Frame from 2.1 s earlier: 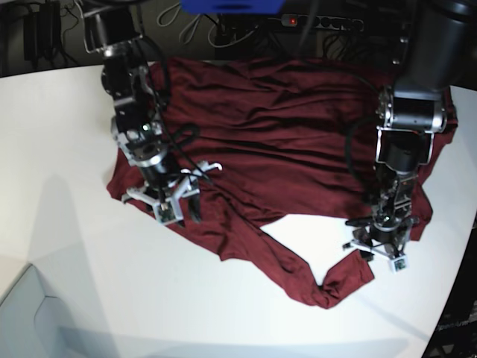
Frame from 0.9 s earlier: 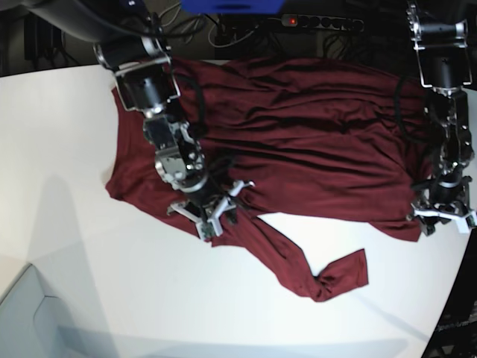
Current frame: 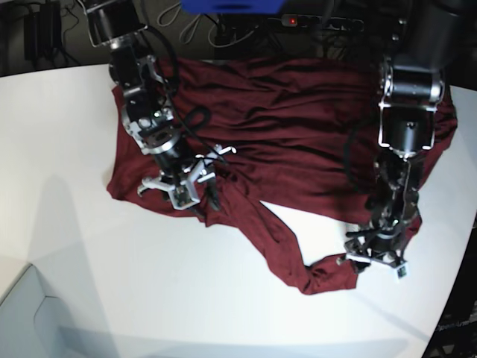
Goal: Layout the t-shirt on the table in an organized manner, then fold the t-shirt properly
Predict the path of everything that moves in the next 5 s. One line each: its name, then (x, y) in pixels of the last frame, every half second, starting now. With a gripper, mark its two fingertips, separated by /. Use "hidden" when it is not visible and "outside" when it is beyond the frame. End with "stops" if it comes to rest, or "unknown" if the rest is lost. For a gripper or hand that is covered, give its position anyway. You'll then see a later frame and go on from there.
robot's left gripper: (371, 266)/(354, 274) (356, 269)/(338, 273) (383, 250)/(366, 255) (397, 243)/(382, 251) (413, 245)/(397, 252) (428, 225)/(413, 233) (393, 234)/(378, 243) (326, 260)/(308, 265) (319, 247)/(300, 250) (313, 266)/(306, 267) (351, 275)/(351, 275)
robot's right gripper: (217, 210)/(203, 216) (206, 197)/(192, 203) (201, 196)/(187, 201) (235, 254)/(222, 258) (246, 255)/(237, 257) (274, 220)/(270, 222) (279, 243)/(277, 244) (186, 247)/(175, 249) (151, 225)/(140, 226) (148, 222)/(137, 222) (129, 210)/(118, 209)

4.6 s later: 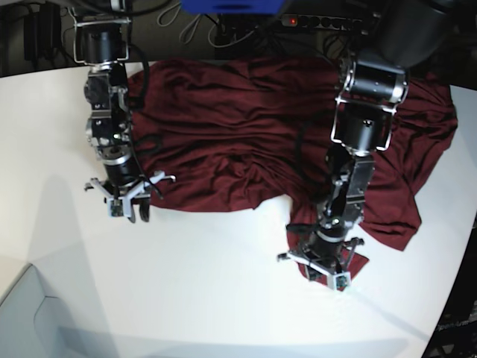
robot's left gripper: (310, 278)/(309, 278) (357, 272)/(357, 272) (330, 270)/(309, 276) (316, 265)/(294, 270) (304, 264)/(281, 266) (305, 253)/(283, 255) (306, 260)/(305, 261) (355, 287)/(354, 288) (396, 217)/(392, 222) (422, 222)/(414, 240) (388, 260)/(370, 269)
robot's right gripper: (148, 222)/(137, 223) (128, 203)/(117, 203) (126, 185)/(115, 185) (120, 168)/(108, 168) (115, 167)/(104, 167) (115, 167)/(104, 167) (116, 165)/(105, 165) (116, 168)/(105, 168) stops

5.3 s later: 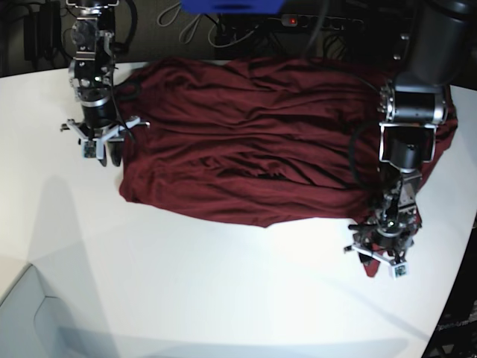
dark red long-sleeved t-shirt: (288, 145) (288, 145) (289, 145) (291, 145) (292, 146) (292, 147) (292, 147) (285, 150) (277, 151) stops
robot's left gripper: (385, 258)/(365, 264) (384, 242)/(365, 247) (389, 246)/(388, 247) (433, 256)/(432, 256) (442, 232)/(435, 241) (452, 222)/(443, 237) (426, 179)/(415, 192) (426, 168)/(415, 180) (432, 160)/(422, 173) (450, 181)/(439, 194) (430, 213)/(420, 226)
robot's right gripper: (119, 167)/(108, 167) (119, 167)/(108, 167) (119, 165)/(108, 165) (119, 165)/(107, 165) (119, 168)/(108, 168) (147, 223)/(135, 223) (193, 211)/(191, 212) (150, 219)/(148, 220) (110, 216)/(108, 216) (124, 224)/(122, 224) (146, 171)/(144, 171)

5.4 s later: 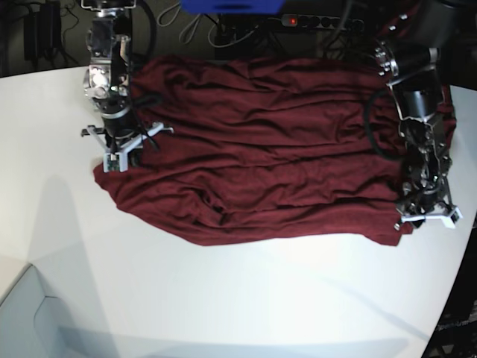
dark red long-sleeved t-shirt: (277, 150) (277, 150) (282, 153) (280, 154) (279, 154) (278, 155) (273, 159) (272, 160) (267, 161) stops
robot's left gripper: (426, 217)/(414, 230) (415, 218)/(415, 219) (424, 290)/(424, 291) (402, 280)/(401, 281) (406, 276)/(406, 277) (412, 275)/(411, 275) (408, 271)/(407, 272) (403, 298)/(403, 299) (408, 284)/(394, 297) (403, 252)/(389, 265) (397, 245)/(383, 257)
robot's right gripper: (139, 166)/(137, 166) (137, 169)/(135, 169) (137, 172)/(134, 172) (130, 179)/(128, 179) (139, 225)/(137, 225) (178, 232)/(177, 232) (143, 244)/(142, 244) (141, 243)/(140, 243) (121, 241)/(120, 241) (122, 240)/(120, 239) (124, 238)/(122, 238)

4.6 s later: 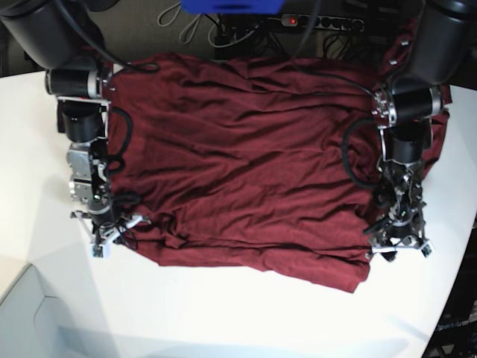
robot's left gripper: (402, 250)/(388, 263) (392, 250)/(376, 261) (379, 247)/(366, 254) (372, 250)/(371, 250) (377, 300)/(376, 301) (381, 295)/(375, 299) (386, 299)/(372, 307) (407, 258)/(395, 263) (414, 215)/(396, 225) (397, 216)/(378, 223) (391, 218)/(382, 222)

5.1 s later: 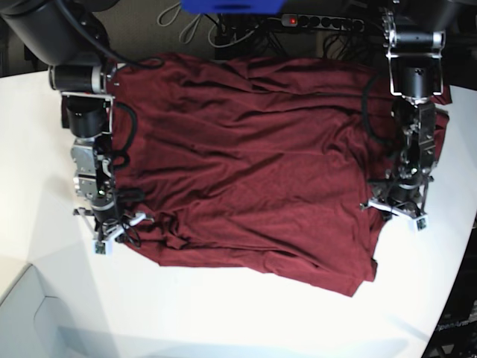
robot's left gripper: (392, 217)/(382, 221) (388, 214)/(387, 215) (411, 241)/(410, 242) (415, 232)/(414, 233) (416, 233)/(415, 234) (416, 233)/(415, 233) (416, 233)/(415, 233) (416, 233)/(416, 234) (430, 234)/(429, 235) (425, 222)/(424, 223) (448, 236)/(440, 243)
robot's right gripper: (125, 236)/(124, 236) (125, 236)/(124, 236) (125, 236)/(124, 236) (124, 234)/(122, 234) (129, 227)/(123, 227) (106, 175)/(100, 174) (109, 156)/(107, 156) (110, 151)/(108, 151) (99, 171)/(97, 171) (99, 176)/(97, 176) (99, 176)/(97, 176)

